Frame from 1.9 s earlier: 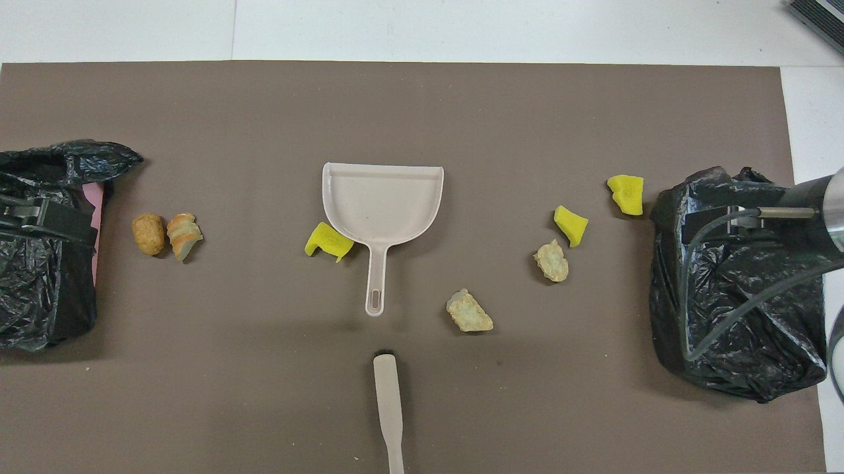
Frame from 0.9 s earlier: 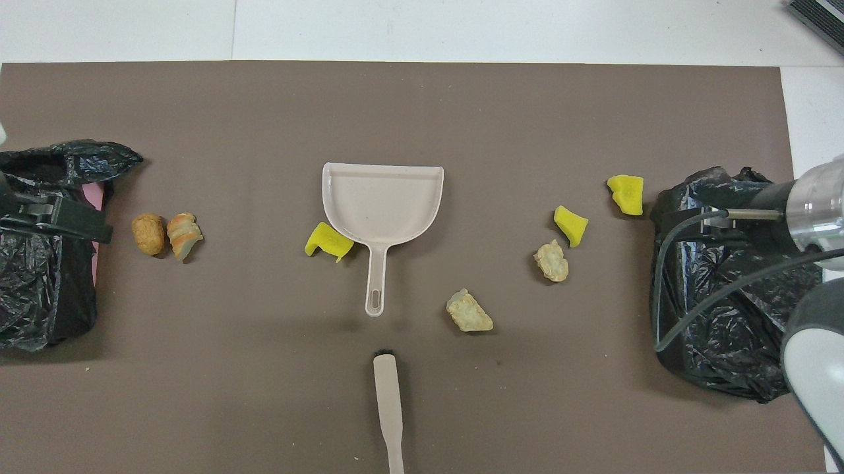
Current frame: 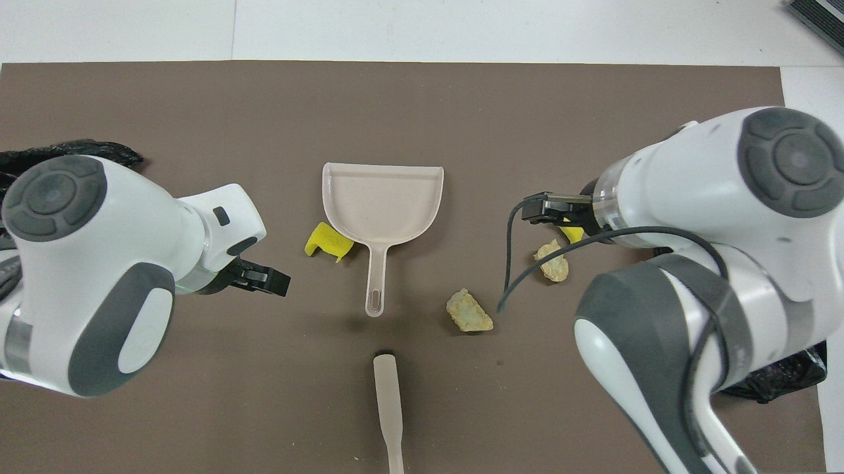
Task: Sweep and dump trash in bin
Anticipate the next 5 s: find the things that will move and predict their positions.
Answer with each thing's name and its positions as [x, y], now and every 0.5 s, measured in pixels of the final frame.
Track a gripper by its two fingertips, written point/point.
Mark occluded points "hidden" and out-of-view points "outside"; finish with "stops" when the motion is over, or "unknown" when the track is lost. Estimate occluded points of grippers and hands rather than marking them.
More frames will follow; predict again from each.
beige dustpan: [382, 219] [382, 219] [382, 219] [382, 219] [383, 218] [402, 194] [436, 158] [438, 164] [430, 186] [425, 199] [428, 201]
beige hand brush: [390, 420] [390, 420] [390, 420] [390, 420] [390, 420] [390, 420] [390, 420] [387, 420] [343, 376] [275, 327] [185, 286]
robot's left gripper: [273, 283]/[216, 270] [316, 331]/[262, 319] [343, 378]/[292, 368] [378, 424]/[326, 416] [409, 449]/[356, 443] [417, 454]/[366, 448] [414, 454]/[372, 450] [396, 452]/[382, 451] [367, 399]/[352, 402] [286, 335]/[272, 340] [200, 302]/[184, 307]
robot's right gripper: [600, 224]/[538, 216] [501, 232]/[447, 226] [430, 266]/[379, 264] [405, 280]/[356, 282] [393, 276]/[374, 276] [407, 255]/[390, 255] [460, 217]/[443, 220] [487, 214]/[474, 224] [489, 221]/[480, 235] stops

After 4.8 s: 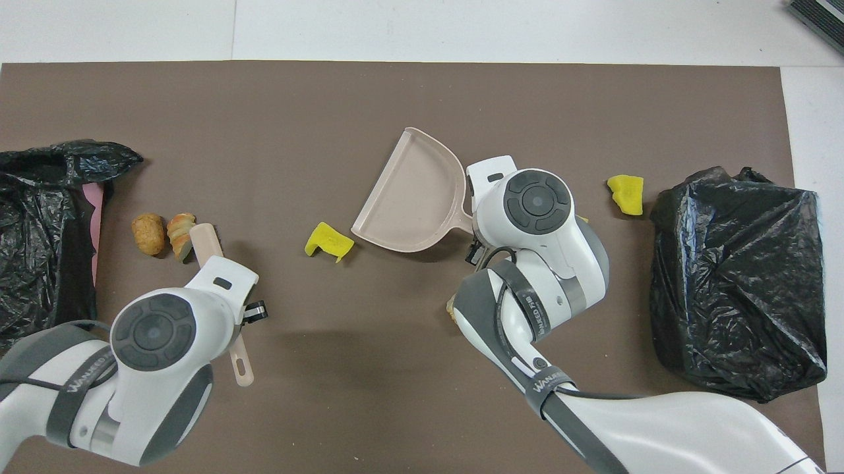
beige dustpan: [425, 199] [432, 204] [442, 208] [433, 219] [429, 224] [429, 224] [429, 224] [429, 224] [429, 224] [429, 223] [452, 200]
beige hand brush: [222, 300] [137, 268] [94, 274] [143, 274] [201, 278] [260, 288] [302, 293] [351, 288] [405, 276] [374, 259] [358, 311]
brown nugget: [149, 234] [149, 234] [156, 234] [183, 232] [224, 232] [276, 237] [315, 240] [359, 233] [434, 241] [431, 256] [452, 235]
striped croissant piece: [185, 236] [185, 236] [191, 237] [213, 241] [251, 245] [302, 247] [340, 245] [377, 230] [425, 227] [422, 228] [446, 206]
yellow sponge piece: [330, 241] [330, 241] [330, 241] [330, 241] [330, 241] [339, 236] [359, 226] [412, 213] [423, 200] [424, 200] [449, 176]
robot's left gripper: [237, 316]/[222, 321] [152, 285]/[135, 288] [83, 295]/[66, 296] [140, 292]/[125, 292] [210, 293]/[196, 295] [287, 312]/[273, 315] [316, 309]/[303, 312] [363, 304]/[350, 307] [421, 293]/[407, 296] [388, 274]/[375, 279] [370, 324]/[356, 328]
robot's right gripper: [486, 224]/[479, 238] [498, 213]/[494, 229] [510, 210]/[508, 225] [495, 217]/[495, 232] [494, 216]/[494, 232] [494, 216]/[494, 231] [494, 216]/[494, 231] [494, 216]/[494, 231] [495, 216]/[494, 232] [495, 216]/[495, 232] [516, 201]/[514, 217]

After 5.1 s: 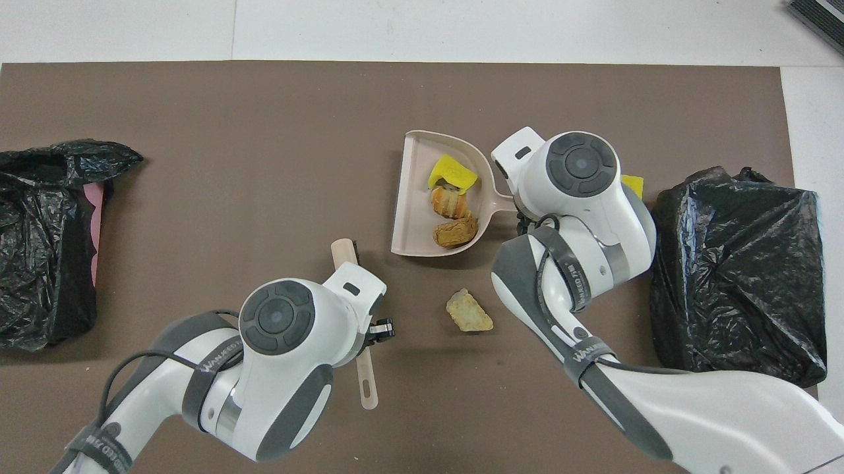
beige dustpan: [455, 196] [535, 173] [627, 173] [703, 215] [759, 253] [793, 284] [806, 298] [810, 298] [816, 294] [816, 300] [782, 259]
beige hand brush: [356, 319] [366, 379] [372, 392] stops
brown nugget: [455, 232] [532, 214] [622, 219] [699, 263] [752, 297] [760, 320] [703, 322] [702, 305] stops
striped croissant piece: [450, 203] [529, 182] [618, 184] [695, 226] [753, 260] [769, 289] [725, 319] [721, 336] stops
yellow sponge piece: [452, 172] [536, 150] [626, 150] [699, 190] [751, 225] [770, 250] [757, 265] [752, 268] [745, 268] [749, 263] hidden
robot's left gripper: [370, 336]/[356, 339] [382, 402]/[368, 406] [385, 411]/[368, 415] [385, 349]/[338, 367] [357, 276]/[306, 290] [323, 243]/[265, 245] [314, 232]/[255, 225] [298, 218]/[237, 212] [226, 189]/[163, 191] [143, 183]/[76, 196] [99, 206]/[29, 214]
robot's right gripper: [526, 197]/[524, 213] [618, 184]/[613, 201] [713, 183]/[708, 201] [799, 227]/[796, 247] outside outside outside outside outside outside outside

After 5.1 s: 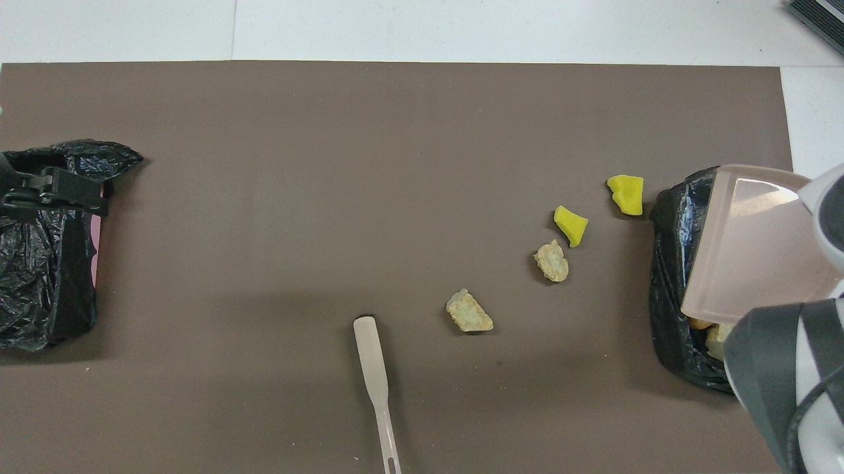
beige dustpan: [777, 253] [695, 206] [573, 173] [474, 177] [409, 177] [386, 186] [373, 194] stops
robot's left gripper: [98, 206]/[28, 213] [89, 212]/[17, 216] [90, 226]/[17, 225] [84, 243]/[12, 240] [85, 243]/[12, 240] [85, 243]/[12, 240] [85, 243]/[12, 240] [88, 238]/[16, 233] [131, 222]/[64, 215] [250, 208]/[190, 201] [350, 213]/[297, 209]
robot's right gripper: outside [788, 252]/[771, 269] [628, 228]/[609, 237] [484, 232]/[466, 234] [416, 233]/[399, 232] [385, 247]/[368, 246] [380, 249]/[364, 249] [383, 255]/[362, 254] [403, 250]/[362, 248] [450, 275]/[388, 274] [433, 348]/[373, 354]

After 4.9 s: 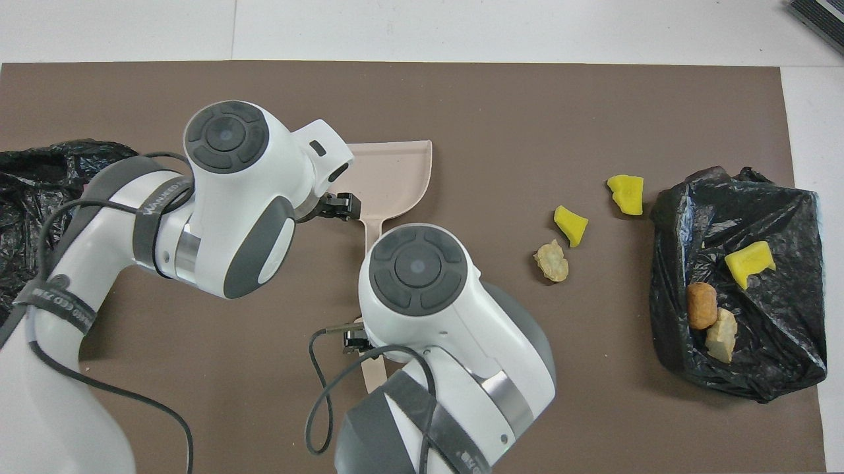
beige dustpan: [373, 196] [373, 196] [373, 196] [364, 185] [333, 150] [299, 151] [294, 179] [298, 231] [344, 283] [370, 313] [378, 321]
beige hand brush: [377, 390] [377, 390] [377, 390] [378, 390] [382, 392] [429, 390] [512, 370] hidden hidden hidden hidden
yellow sponge piece: [626, 194] [626, 194] [626, 194] [626, 194] [626, 194] [626, 194] [626, 194] [626, 194] [626, 194] [624, 194] [602, 199]
robot's left gripper: [340, 212]/[286, 207] [386, 236]/[336, 232] [383, 246]/[347, 244] [373, 237]/[356, 236] [340, 204]/[322, 204] [268, 210]/[250, 205] [249, 231]/[234, 220] [218, 263]/[212, 247] [269, 295]/[268, 278] [302, 340]/[299, 323] [314, 353]/[308, 336]
robot's right gripper: [434, 338]/[372, 343] [427, 398]/[372, 407] [414, 419]/[364, 427] [408, 422]/[368, 429] [395, 426]/[382, 428] [445, 434]/[429, 434] [529, 404]/[513, 401] [622, 323]/[606, 321] [670, 273]/[654, 274] [666, 260]/[651, 261] [628, 270]/[614, 271]

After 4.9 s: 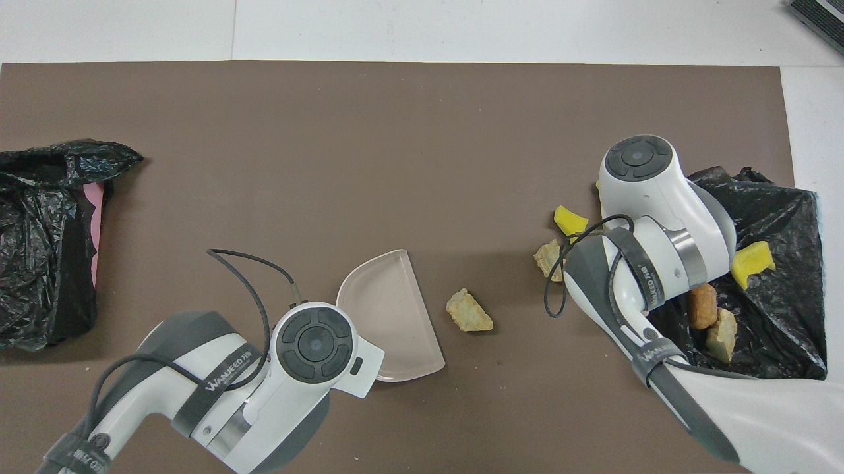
beige dustpan: [378, 321] [380, 321] [383, 318] [390, 313] [395, 311] [393, 313] [392, 313] [390, 311] [386, 302] [368, 280] [356, 267]
beige hand brush: hidden hidden [494, 295] [454, 317] hidden [517, 314] [481, 324] [453, 326] [442, 314] [449, 308] [458, 307]
yellow sponge piece: [571, 225] [521, 246] [457, 285] [416, 313] [409, 318] [402, 323] [392, 324] [384, 323] [379, 317] [360, 295] [348, 282]
yellow sponge piece: [613, 196] [538, 218] [469, 249] [422, 275] [415, 281] [418, 286] [416, 286] [411, 282] [396, 271] [373, 247] [360, 233]
small pale food lump: [551, 261] hidden [491, 292] hidden hidden [478, 301] [452, 304] [429, 303] [409, 294] [384, 271] [372, 257]
pale bread chunk: [468, 312] [468, 312] [468, 312] hidden hidden [449, 338] [438, 337] [428, 335] [424, 330] hidden hidden
robot's left gripper: [313, 352]/[308, 336] [314, 354]/[309, 338] [320, 352]/[314, 335] [327, 347]/[322, 331] [335, 334]/[331, 318] [325, 327]/[324, 310] [326, 330]/[324, 313] [326, 329]/[323, 312] [316, 315]/[314, 300] [290, 287]/[288, 271] [286, 289]/[284, 273]
robot's right gripper: [640, 266]/[625, 267] [564, 292]/[550, 293] [503, 322]/[490, 323] [451, 356]/[437, 357] [498, 351]/[482, 352] [558, 342]/[543, 343] [509, 358]/[495, 360] [461, 352]/[447, 354] [452, 342]/[438, 343] [468, 346]/[452, 347] [511, 340]/[496, 341]

